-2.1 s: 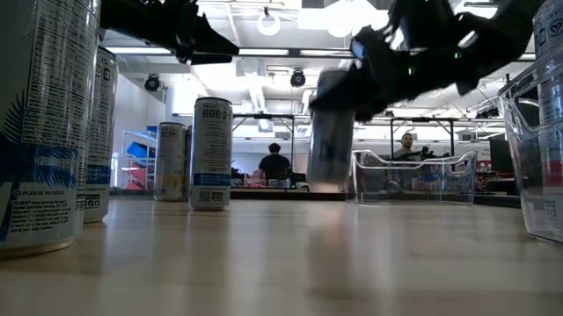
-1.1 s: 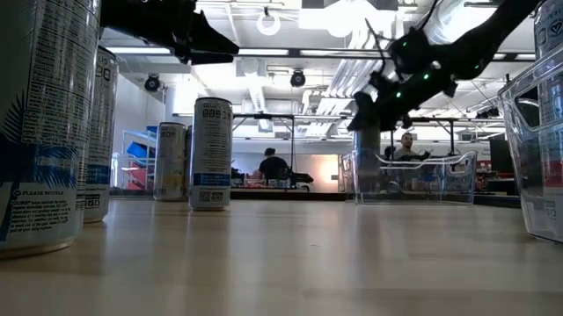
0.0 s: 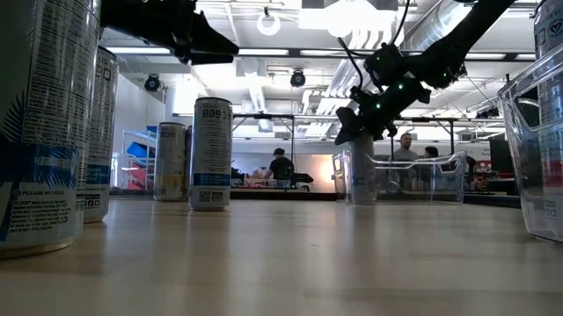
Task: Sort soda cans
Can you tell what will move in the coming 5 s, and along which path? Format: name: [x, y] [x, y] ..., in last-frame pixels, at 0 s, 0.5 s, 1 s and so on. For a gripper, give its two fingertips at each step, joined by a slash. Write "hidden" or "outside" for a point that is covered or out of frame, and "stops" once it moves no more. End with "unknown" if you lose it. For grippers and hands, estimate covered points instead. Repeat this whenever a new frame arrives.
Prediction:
white can with blue band: [211, 154] [211, 154] [211, 154] [211, 154] [211, 154] [211, 154] [232, 124] [316, 87] [366, 112] [355, 147] [346, 163]
robot's left gripper: [234, 48]/[239, 39] [234, 49]/[239, 39] [213, 50]/[224, 47] [164, 75]/[168, 65] [164, 83]/[167, 70] [161, 92]/[163, 82] [161, 91]/[163, 82] [161, 90]/[164, 82] [169, 73]/[173, 63] stops
robot's right gripper: [336, 143]/[350, 144] [339, 120]/[353, 122] [299, 39]/[299, 53] [224, 57]/[228, 69] [182, 72]/[186, 85] [200, 106]/[204, 119] [199, 116]/[208, 122] [308, 42]/[317, 47] [367, 95]/[380, 101] [338, 118]/[350, 123] [330, 141]/[345, 144]

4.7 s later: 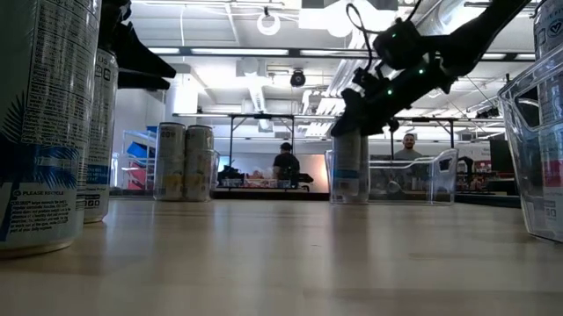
robot's left gripper: [170, 72]/[175, 60] [170, 72]/[175, 60] [175, 63]/[181, 50] [194, 38]/[199, 22] [203, 60]/[213, 43] [207, 70]/[220, 64] [201, 57]/[217, 53] [203, 63]/[219, 58] stops
robot's right gripper: [332, 133]/[344, 136] [331, 124]/[347, 129] [366, 60]/[383, 67] [367, 93]/[379, 96] [358, 91]/[372, 92] [355, 90]/[367, 95] [357, 91]/[367, 92] [355, 127]/[362, 127] [348, 144]/[358, 144] [339, 135]/[348, 137] [336, 137]/[344, 139]

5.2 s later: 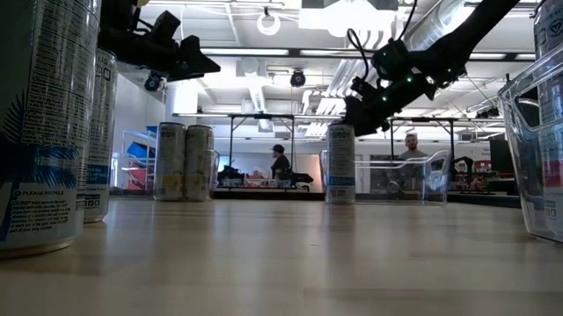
robot's left gripper: [205, 65]/[221, 60] [205, 66]/[221, 61] [205, 67]/[221, 62] [208, 66]/[222, 61] [213, 55]/[223, 50] [204, 44]/[213, 35] [210, 23]/[213, 15] [100, 37]/[68, 5] outside outside [5, 65]/outside
robot's right gripper: [334, 133]/[343, 136] [333, 135]/[343, 139] [332, 136]/[343, 139] [326, 113]/[337, 117] [326, 75]/[338, 80] [313, 49]/[320, 57] [304, 45]/[307, 59] [305, 38]/[310, 59] [308, 11]/[324, 40] [292, 10]/[314, 45] outside/[315, 22]

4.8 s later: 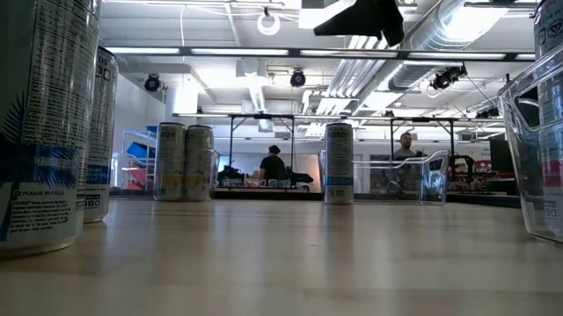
white can with blue band: [84, 134] [84, 134] [85, 134] [99, 134] [142, 137] [209, 144] [264, 151] [291, 129] [341, 84] [376, 109] [360, 151]
robot's left gripper: [15, 52]/outside [24, 90]/outside [68, 102]/[15, 74] [95, 148]/[60, 138] [149, 158]/[131, 156] [214, 165]/[208, 166] [266, 178]/[265, 180] [268, 176]/[269, 181] [239, 150]/[241, 146] [234, 80]/[236, 68] [228, 84]/[230, 74]
robot's right gripper: outside/[313, 30] outside/[316, 22] outside/[311, 26] outside/[289, 28] outside/[279, 28] [237, 41]/[263, 69] [232, 92]/[254, 108] [249, 111]/[265, 120] [328, 24]/[345, 37] [356, 92]/[372, 97] [342, 135]/[357, 138]

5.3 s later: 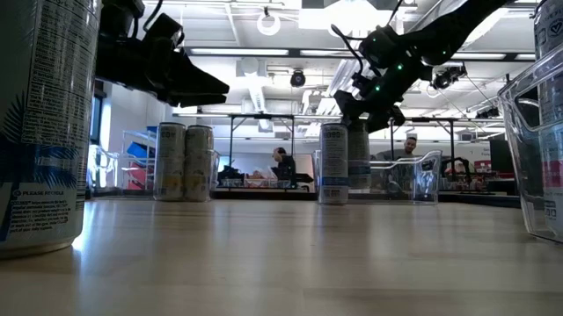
white can with blue band: [358, 155] [379, 152] [371, 158] [364, 167] stops
white can with blue band: [33, 116] [33, 116] [33, 116] [33, 116] [33, 116] [33, 116] [33, 116] [41, 116] [117, 107] [342, 56] [380, 92]
robot's left gripper: [227, 87]/[229, 77] [226, 89]/[229, 79] [226, 87]/[230, 76] [226, 87]/[230, 76] [210, 83]/[205, 72] [163, 54]/[153, 48] [76, 28]/outside [31, 57]/outside [76, 63]/outside [80, 78]/[22, 32] [79, 92]/[23, 53]
robot's right gripper: [340, 136]/[355, 139] [360, 127]/[376, 129] [357, 137]/[372, 142] [348, 141]/[365, 146] [353, 99]/[374, 109] [324, 1]/[339, 35] outside/[221, 3] outside/[70, 35] [64, 8]/[127, 38] [347, 15]/[368, 14] [370, 100]/[392, 98]

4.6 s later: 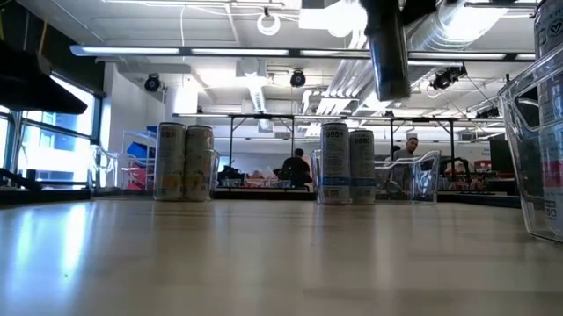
white can with blue band: [387, 46] [378, 103] [371, 152] [367, 164] stops
robot's left gripper: [80, 84]/[24, 42] [81, 92]/[28, 53] [86, 90]/[38, 48] [86, 90]/[38, 48] [85, 91]/[35, 49] [106, 94]/[57, 58] [261, 44]/[257, 19] [283, 104]/[284, 96] [303, 95]/[313, 82] [280, 102]/[291, 99] [264, 110]/[273, 111]
robot's right gripper: [365, 33]/[386, 31] [365, 106]/[386, 104] [358, 133]/[378, 135] [350, 138]/[374, 141] [346, 116]/[370, 113] [361, 65]/[380, 61] [410, 79]/[417, 81] [396, 109]/[400, 110] [413, 111]/[415, 110] [425, 128]/[445, 128] [424, 160]/[434, 158]

